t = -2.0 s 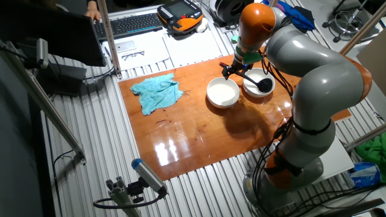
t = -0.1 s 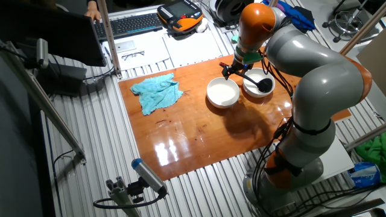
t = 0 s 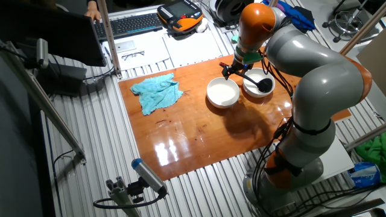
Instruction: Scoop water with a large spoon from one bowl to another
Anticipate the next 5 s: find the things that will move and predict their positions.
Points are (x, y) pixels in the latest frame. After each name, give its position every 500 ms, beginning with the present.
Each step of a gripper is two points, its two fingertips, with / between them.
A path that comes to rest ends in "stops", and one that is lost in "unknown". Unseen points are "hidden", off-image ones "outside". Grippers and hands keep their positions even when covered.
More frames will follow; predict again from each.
gripper: (226, 78)/(241, 74) (226, 78)/(241, 74) (226, 78)/(241, 74) (227, 78)/(239, 75) (230, 78)/(235, 76) (232, 77)/(232, 77) stops

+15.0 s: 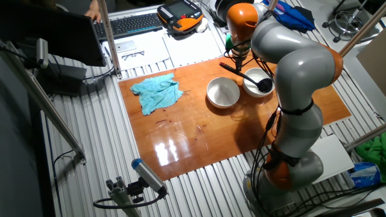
gripper: (237, 70)/(237, 70) (237, 69)/(237, 71) (238, 68)/(237, 72) (237, 68)/(237, 72) (237, 66)/(236, 74) (237, 66)/(236, 74) (236, 66)/(235, 73) (235, 66)/(234, 73) (234, 66)/(233, 73) (231, 66)/(230, 74) (230, 66)/(229, 73)

